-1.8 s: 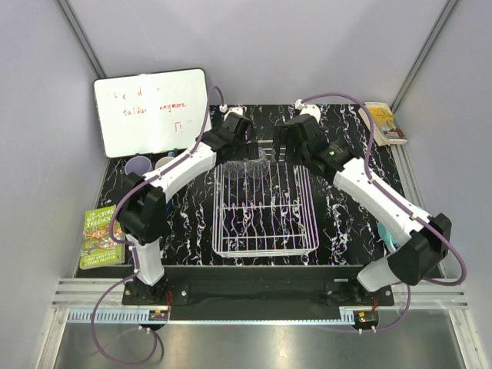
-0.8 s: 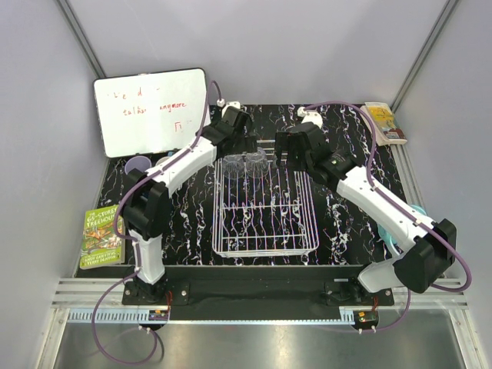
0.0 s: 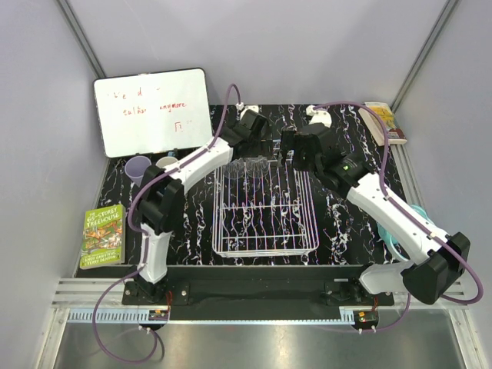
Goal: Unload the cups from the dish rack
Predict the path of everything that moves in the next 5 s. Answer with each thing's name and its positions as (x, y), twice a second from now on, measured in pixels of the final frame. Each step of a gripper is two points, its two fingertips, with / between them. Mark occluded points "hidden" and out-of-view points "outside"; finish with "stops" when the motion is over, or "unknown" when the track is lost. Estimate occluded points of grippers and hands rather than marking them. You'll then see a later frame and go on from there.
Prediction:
clear plastic cup: (258, 164) (258, 164) (263, 160) (269, 161) (274, 178) (275, 171) (277, 172) (287, 174) (314, 169) (335, 147) (327, 157)
robot's left gripper: (244, 153)/(268, 151) (247, 157)/(271, 155) (252, 158)/(268, 157) (259, 145)/(276, 144) (265, 177)/(272, 175) (271, 167)/(272, 166) (273, 169)/(274, 169) (276, 168)/(279, 167) (240, 160)/(258, 151) (216, 179)/(239, 169) (214, 183)/(238, 174)
robot's right gripper: (279, 155)/(307, 157) (280, 160)/(308, 161) (281, 161)/(308, 162) (294, 157)/(322, 161) (291, 172)/(313, 174) (280, 179)/(297, 180) (272, 175)/(278, 175) (279, 178)/(280, 178) (315, 163)/(316, 163) (326, 142)/(326, 143) (318, 155)/(319, 155)

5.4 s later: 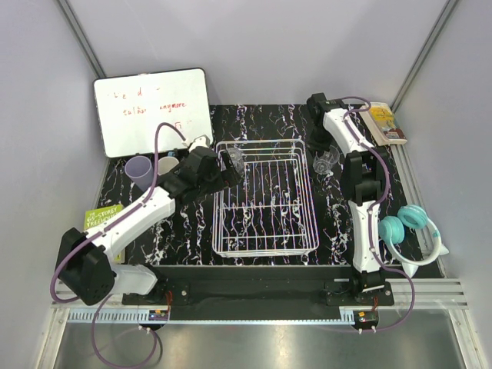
clear plastic cup: (234, 165) (234, 165) (234, 165) (234, 165) (234, 165) (233, 166) (233, 168) (254, 166) (271, 162) (280, 157) (281, 162)
robot's left gripper: (216, 185)/(239, 177) (217, 186)/(241, 179) (215, 176)/(241, 170) (218, 158)/(242, 153) (221, 158)/(245, 155) (223, 158)/(239, 157) (223, 161)/(239, 159) (240, 142)/(255, 139) (263, 153)/(270, 150) (268, 153)/(273, 151) (277, 161)/(282, 160)
robot's right gripper: (316, 158)/(317, 159) (311, 151)/(326, 157) (308, 125)/(331, 137) (289, 158)/(314, 163) (291, 162)/(315, 167) (291, 165)/(315, 171) (292, 166)/(316, 171) (295, 169)/(318, 174) (290, 177)/(309, 180) (282, 173)/(296, 172) (275, 170)/(282, 170)

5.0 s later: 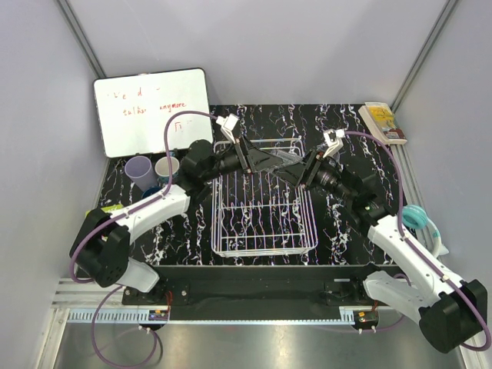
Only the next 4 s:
clear plastic cup: (281, 162) (291, 170) (301, 178) (320, 159) (335, 138) (333, 143) (330, 150) (327, 154) (327, 154)
robot's left gripper: (277, 161)/(282, 160) (280, 160)/(284, 157) (254, 150)/(267, 144) (230, 170)/(249, 160) (225, 181)/(244, 171) (224, 184)/(243, 174) (224, 187)/(244, 177) (225, 188)/(245, 179) (225, 189)/(246, 181)
robot's right gripper: (275, 170)/(282, 170) (279, 169)/(281, 169) (293, 179)/(296, 179) (317, 120)/(320, 121) (327, 133)/(330, 134) (322, 149)/(325, 150) (319, 147)/(322, 148) (316, 146)/(323, 148) (310, 131)/(333, 141)

